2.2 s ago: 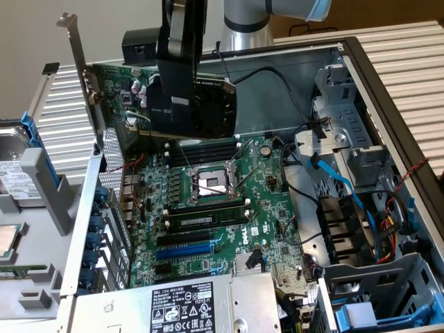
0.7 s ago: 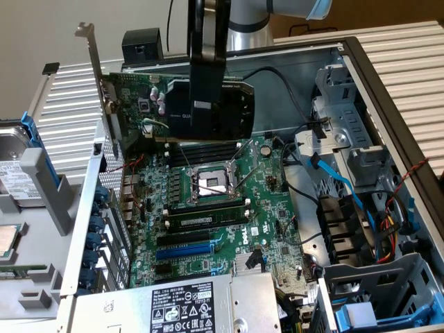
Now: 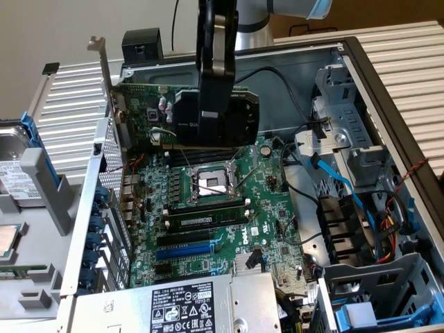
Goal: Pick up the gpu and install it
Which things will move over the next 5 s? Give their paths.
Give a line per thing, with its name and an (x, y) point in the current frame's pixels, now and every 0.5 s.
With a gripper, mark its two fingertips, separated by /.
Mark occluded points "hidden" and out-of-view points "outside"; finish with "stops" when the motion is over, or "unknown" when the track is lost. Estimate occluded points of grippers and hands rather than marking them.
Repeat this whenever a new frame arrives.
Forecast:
green graphics card with black cooler: (183, 114) (185, 117) (185, 117) (185, 117) (185, 122) (186, 127) (186, 132) (186, 137) (187, 144) (187, 151) (185, 155)
black robot gripper: (209, 137)/(209, 130) (210, 140)/(210, 133) (210, 141)/(210, 134) (210, 141)/(210, 134) (211, 146)/(211, 139) (211, 150)/(211, 143) (211, 155)/(211, 148) (212, 160)/(212, 153) (212, 167)/(212, 160) (211, 172)/(211, 165) (209, 176)/(209, 169)

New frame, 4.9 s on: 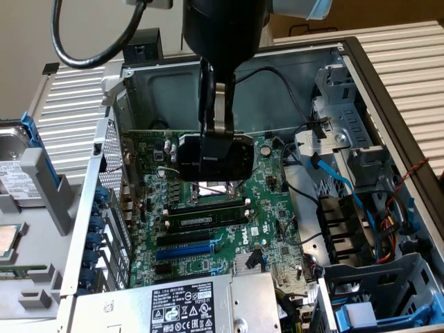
green graphics card with black cooler: (185, 154) (184, 157) (183, 161) (183, 166) (181, 172) (178, 178) (176, 183) (176, 185) (176, 187) stops
black robot gripper: (210, 175)/(210, 168) (208, 178)/(208, 171) (208, 181)/(208, 174) (208, 186)/(208, 179) (206, 191)/(206, 184) (203, 196)/(203, 189) (201, 201)/(201, 194) (202, 202)/(202, 195) (202, 204)/(202, 197) stops

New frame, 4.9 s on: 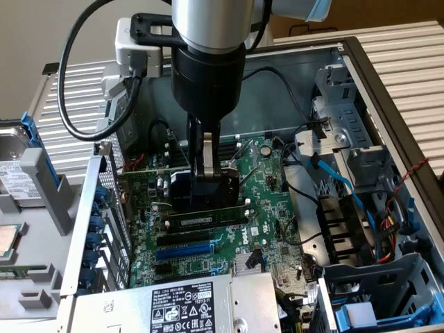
green graphics card with black cooler: (177, 190) (177, 190) (177, 190) (178, 191) (178, 195) (179, 199) (180, 203) (179, 205) stops
black robot gripper: (203, 206)/(203, 199) (203, 206)/(203, 199) (204, 206)/(204, 199) (204, 207)/(204, 200) (205, 210)/(205, 203) (206, 213)/(206, 206) (207, 216)/(207, 209) (204, 217)/(204, 211) stops

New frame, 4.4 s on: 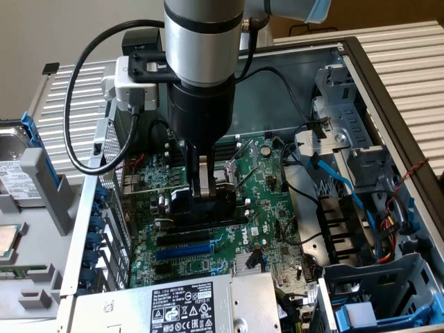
green graphics card with black cooler: (176, 207) (176, 208) (176, 208) (176, 208) (176, 209) (175, 211) (175, 214) (174, 217) (174, 219) (174, 220) (174, 223)
black robot gripper: (202, 219)/(202, 212) (202, 219)/(202, 212) (202, 220)/(202, 213) (201, 220)/(201, 213) (201, 221)/(201, 214) (201, 223)/(201, 216) (200, 226)/(200, 220) (199, 230)/(199, 223) (199, 231)/(199, 224) (199, 233)/(199, 226) (199, 235)/(199, 228)

